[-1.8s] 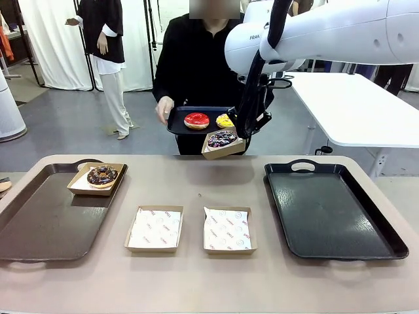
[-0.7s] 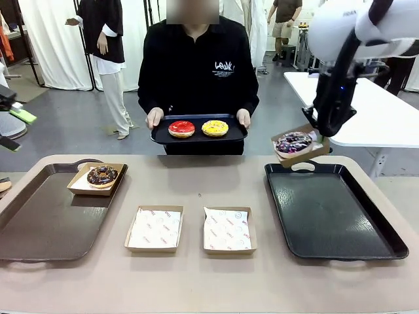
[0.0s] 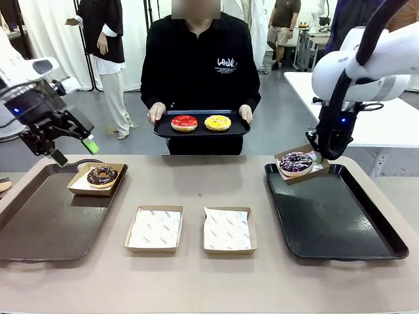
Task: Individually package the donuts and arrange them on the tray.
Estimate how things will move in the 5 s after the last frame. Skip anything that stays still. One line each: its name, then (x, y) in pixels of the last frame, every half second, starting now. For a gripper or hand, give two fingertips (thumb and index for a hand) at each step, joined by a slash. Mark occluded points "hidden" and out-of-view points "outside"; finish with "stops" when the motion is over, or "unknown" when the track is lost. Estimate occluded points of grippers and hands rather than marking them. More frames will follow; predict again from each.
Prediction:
dark donut with white and pink drizzle: (296, 164) (293, 168) (293, 168) (293, 168) (293, 168) (292, 169) (291, 174) (289, 179) stops
paper-lined cardboard box: (302, 164) (299, 168) (299, 168) (299, 168) (299, 168) (298, 169) (296, 174) (295, 179) stops
red glazed donut: (184, 123) (188, 120) (192, 121) stops
yellow sprinkled donut: (217, 123) (222, 121) (225, 122) stops
small black tray: (202, 124) (206, 122) (209, 122) stops
hand on the left: (158, 118)/(154, 123) (162, 116)/(159, 120) (165, 115)/(162, 120) stops
hand on the right: (244, 118)/(249, 123) (249, 118)/(253, 122) (252, 118)/(256, 123) (255, 119)/(259, 124) stops
robot's left gripper: (94, 153)/(65, 165) (114, 172)/(84, 177) (129, 193)/(97, 192) (140, 208)/(108, 207) (140, 209)/(108, 208) (140, 209)/(109, 208) (149, 220)/(117, 217) (148, 228)/(115, 228) (146, 227)/(113, 228) (147, 228)/(114, 229) (147, 231)/(114, 232)
robot's right gripper: (320, 162)/(319, 162) (316, 166)/(316, 166) (317, 165)/(316, 165) (317, 165)/(316, 165) (317, 165)/(316, 165) (317, 165)/(316, 165) (315, 171)/(314, 171) (313, 176)/(312, 176) stops

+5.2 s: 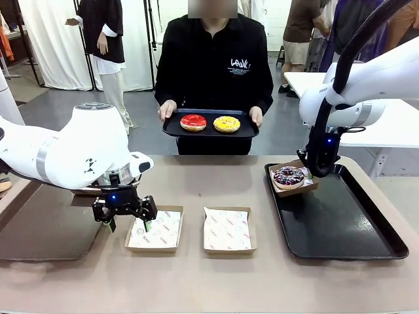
paper-lined cardboard box: (155, 229) (155, 229) (153, 228) (151, 228) (148, 208) (151, 169) (156, 151) stops
red glazed donut: (193, 122) (193, 123) (192, 123) (191, 123) (191, 122) (191, 120) (191, 118) (191, 120) (181, 130) (172, 141) (162, 151)
hand on the left: (168, 116)/(164, 121) (168, 118)/(163, 122) (167, 118)/(162, 122) (167, 117)/(162, 122) (166, 115)/(161, 120) (169, 107)/(156, 121) (206, 107)/(201, 116) (202, 120)/(195, 124) (196, 120)/(189, 124) (189, 120)/(184, 124) (182, 120)/(178, 124)
robot's left gripper: (144, 233)/(119, 233) (139, 231)/(125, 231) (133, 231)/(131, 231) (132, 231)/(132, 231) (126, 216)/(126, 216) (128, 172)/(127, 172) (135, 149)/(135, 149) (135, 146)/(135, 146) stops
robot's right gripper: (314, 177)/(308, 177) (323, 175)/(300, 174) (324, 175)/(299, 173) (325, 173)/(298, 171) (339, 156)/(317, 143) (404, 162)/(391, 137) outside/(414, 152) (418, 186)/(415, 159) stops

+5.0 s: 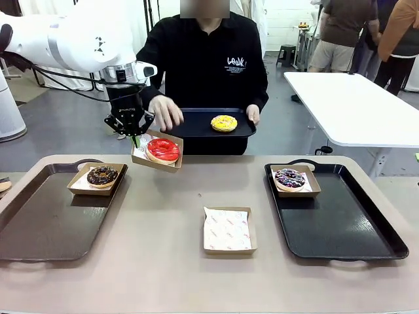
paper-lined cardboard box: (157, 150) (157, 150) (157, 150) (140, 149) (95, 161) (62, 183) (46, 194) (44, 194) (43, 195) (42, 198) (46, 204)
red glazed donut: (162, 151) (162, 151) (162, 152) (146, 150) (103, 163) (71, 185) (56, 194) (55, 196) (53, 196) (51, 199) (55, 206)
yellow sprinkled donut: (224, 124) (218, 125) (213, 126) (212, 127) (218, 126) (225, 124) (229, 124) stops
small black tray: (207, 123) (202, 124) (197, 126) (196, 127) (201, 127) (208, 125) (212, 124) stops
hand on the left: (182, 120)/(178, 124) (166, 120)/(161, 124) (155, 121)/(150, 125) (152, 123)/(147, 127) (157, 122)/(151, 126) (164, 120)/(159, 124) (167, 119)/(163, 124) stops
hand on the right: (251, 119)/(255, 124) (245, 121)/(250, 126) (240, 123)/(245, 127) (240, 123)/(244, 128) (246, 123)/(250, 127) (253, 121)/(258, 126) (256, 122)/(261, 126) stops
robot's left gripper: (137, 146)/(136, 146) (137, 146)/(136, 146) (137, 146)/(137, 146) (124, 144)/(124, 144) (68, 155)/(68, 155) (35, 181)/(35, 181) (19, 193)/(19, 193) (20, 192)/(19, 192) (20, 192)/(19, 192) (15, 194)/(15, 194) (22, 202)/(22, 202)
robot's right gripper: outside/(415, 159) outside/(415, 159) outside/(415, 159) (408, 167)/(400, 142) (370, 135)/(349, 115) (320, 156)/(290, 147) (316, 166)/(286, 157) (314, 165)/(285, 156) (312, 166)/(282, 159) (283, 192)/(251, 191) (273, 210)/(241, 210)

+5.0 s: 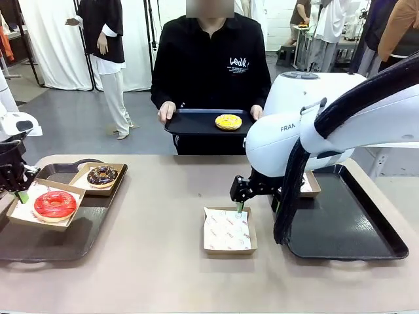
paper-lined cardboard box: (46, 204) (47, 205) (48, 205) (54, 205) (54, 210) (54, 212) stops
paper-lined cardboard box: (229, 230) (229, 230) (229, 230) (229, 230) (229, 230) (229, 230) (228, 230) (227, 230) (227, 211) (227, 179) (227, 148)
red glazed donut: (55, 206) (56, 207) (56, 207) (62, 207) (63, 212) stops
hand on the left: (169, 118)/(164, 123) (170, 118)/(165, 123) (170, 117)/(165, 122) (170, 118)/(165, 123) (171, 119)/(166, 124) (171, 119)/(166, 124) (170, 119)/(165, 124) (170, 119)/(165, 124) (171, 117)/(165, 123) (173, 113)/(166, 121) (175, 110)/(167, 119)
robot's left gripper: (22, 202)/(22, 202) (23, 203)/(23, 203) (24, 202)/(24, 202) (31, 204)/(31, 204) (33, 209)/(32, 209) (45, 207)/(18, 206) (44, 207)/(19, 207) (47, 206)/(14, 205) (48, 198)/(17, 204) outside outside
robot's right gripper: (273, 210)/(241, 210) (266, 216)/(234, 215) (267, 216)/(235, 215) (269, 226)/(236, 224) (268, 232)/(236, 229) (253, 235)/(249, 234) (255, 236)/(245, 235) (250, 234)/(250, 234) (249, 226)/(249, 226) (260, 164)/(260, 164) (249, 133)/(248, 133)

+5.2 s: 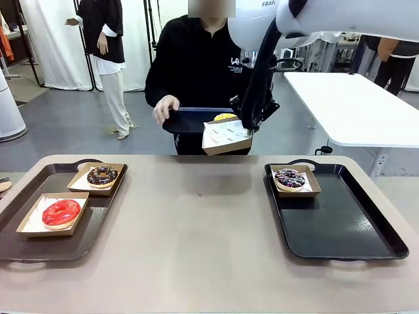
paper-lined cardboard box: (227, 135) (230, 141) (229, 143) (229, 143) (229, 144) (229, 144) (239, 143) (265, 153) (297, 172) (330, 191) (335, 200)
yellow sprinkled donut: (227, 121) (225, 121) (223, 118) (220, 122) (226, 135) (228, 141) (238, 141) (262, 151) (292, 170) (323, 189) (328, 198)
small black tray: (210, 121) (208, 121) (208, 122) (208, 123) (208, 124) (205, 125) (198, 125) (201, 124) (210, 122) (220, 120) (245, 112)
hand on the left: (176, 109)/(167, 118) (216, 120)/(232, 117) (217, 122)/(232, 119) (229, 116)/(230, 124) (233, 116)/(233, 126) (184, 115)/(182, 130) (151, 118)/(146, 128) (157, 120)/(152, 126) (167, 120)/(164, 127) (176, 120)/(176, 128) (213, 115)/(213, 122)
hand on the right: outside outside outside outside outside outside (239, 120)/(244, 124) (242, 118)/(248, 121) (248, 115)/(255, 118) (254, 111)/(262, 114) (265, 103)/(274, 104)
robot's right gripper: (250, 133)/(249, 133) (252, 140)/(252, 140) (251, 141)/(251, 141) (251, 141)/(250, 141) (251, 141)/(251, 141) (251, 141)/(251, 141) (255, 140)/(255, 140) (312, 154)/(311, 154) (361, 183)/(360, 183) (360, 193)/(360, 193) (361, 193)/(361, 193)

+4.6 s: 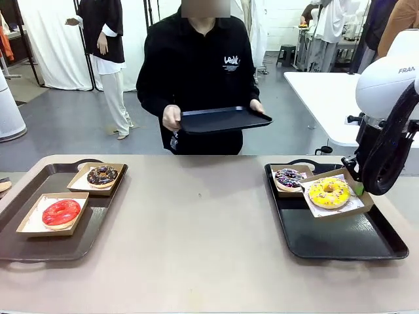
paper-lined cardboard box: (336, 194) (335, 201) (333, 208) (331, 214) (332, 218) stops
yellow sprinkled donut: (329, 193) (328, 200) (327, 207) (325, 212) (326, 217) stops
small black tray: (222, 120) (250, 111) (279, 101) (308, 95) (335, 108) (350, 118) (355, 119) stops
hand on the left: (178, 120)/(178, 128) (222, 113)/(222, 121) (266, 107)/(266, 114) (311, 103)/(309, 109) (344, 112)/(343, 119) (360, 122)/(359, 129) (366, 127)/(364, 133) stops
hand on the right: (255, 111)/(264, 113) (268, 101)/(276, 101) (280, 90)/(289, 89) (294, 83)/(303, 80) outside (331, 101)/(336, 101) (333, 102)/(338, 102) stops
robot's right gripper: (360, 193)/(360, 193) (361, 193)/(361, 193) (361, 208)/(360, 208) (355, 213)/(355, 213) (359, 213)/(349, 213) (368, 212)/(344, 211) (376, 207)/(345, 204) (398, 171)/(386, 151) outside outside outside

